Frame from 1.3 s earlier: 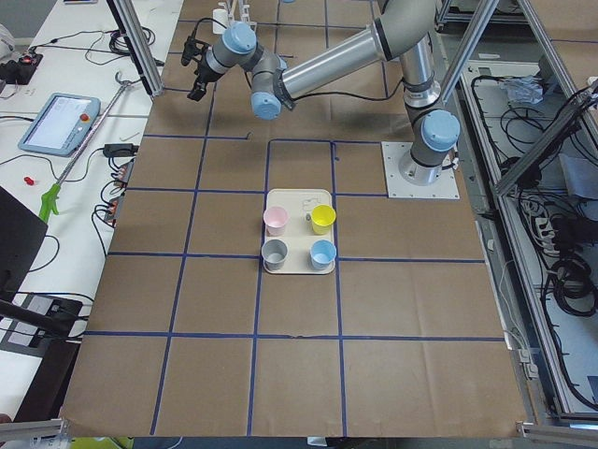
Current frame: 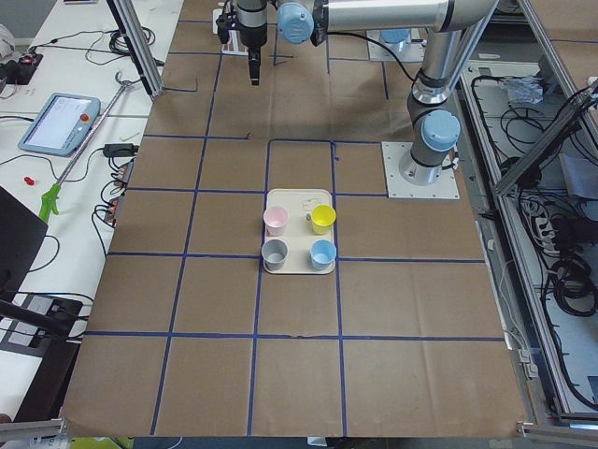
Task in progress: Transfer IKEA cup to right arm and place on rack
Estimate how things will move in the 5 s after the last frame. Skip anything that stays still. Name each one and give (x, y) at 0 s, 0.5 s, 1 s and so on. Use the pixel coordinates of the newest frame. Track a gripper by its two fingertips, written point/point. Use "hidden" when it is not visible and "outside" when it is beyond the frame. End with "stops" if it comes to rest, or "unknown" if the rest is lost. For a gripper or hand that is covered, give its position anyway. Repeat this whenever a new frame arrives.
robot's right gripper: outside outside outside outside outside outside outside (257, 5)/outside (284, 3)/outside outside outside

